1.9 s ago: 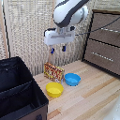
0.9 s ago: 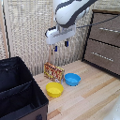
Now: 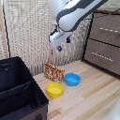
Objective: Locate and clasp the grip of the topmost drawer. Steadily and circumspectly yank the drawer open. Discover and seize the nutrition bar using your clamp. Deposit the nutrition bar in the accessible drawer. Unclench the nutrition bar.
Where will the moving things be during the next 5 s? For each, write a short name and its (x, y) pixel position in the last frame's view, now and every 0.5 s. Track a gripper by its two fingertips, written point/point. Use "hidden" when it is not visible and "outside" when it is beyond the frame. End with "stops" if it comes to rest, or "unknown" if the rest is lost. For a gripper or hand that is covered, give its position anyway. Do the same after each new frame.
gripper: (68, 43)/(61, 49) (69, 41)/(63, 49) (70, 38)/(63, 47) (73, 33)/(67, 43) (77, 29)/(72, 41) (74, 29)/(71, 40) (83, 25)/(80, 38) (90, 26)/(87, 38) (98, 24)/(95, 36) (109, 23)/(106, 35) (117, 24)/(114, 36)

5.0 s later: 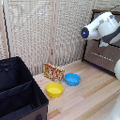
brown fabric drawer with metal handle: (106, 29) (106, 29) (106, 30) (104, 32) (101, 34) (100, 35) stops
gripper: (117, 24)/(114, 36) (116, 29)/(114, 33) (113, 30)/(113, 32) (106, 32)/(105, 34) (98, 35)/(98, 37) (95, 37)/(94, 40) (92, 36)/(91, 45) (84, 36)/(84, 47) (86, 32)/(85, 43) (90, 29)/(87, 41) (88, 34)/(84, 45)

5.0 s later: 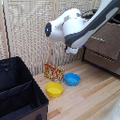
yellow and red granola bar box: (54, 73) (54, 73) (54, 73) (54, 73) (54, 73) (54, 73) (53, 74) (52, 74) (51, 76) (51, 73) (52, 63)
gripper: (88, 34)/(84, 45) (85, 38)/(79, 49) (82, 45)/(74, 53) (74, 50)/(66, 57) (64, 55)/(56, 59) (54, 60)/(46, 63) (50, 68)/(42, 71) (52, 71)/(45, 74) (52, 72)/(47, 74) (51, 72)/(49, 73) (52, 59)/(49, 60)

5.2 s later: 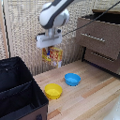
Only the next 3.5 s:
yellow and red granola bar box: (52, 57) (52, 41) (57, 25) (76, 9) (94, 1) (106, 0) (115, 0) (116, 0)
gripper: (51, 54)/(49, 54) (50, 38)/(48, 39) (55, 22)/(53, 22) (75, 8)/(72, 8) outside outside outside outside

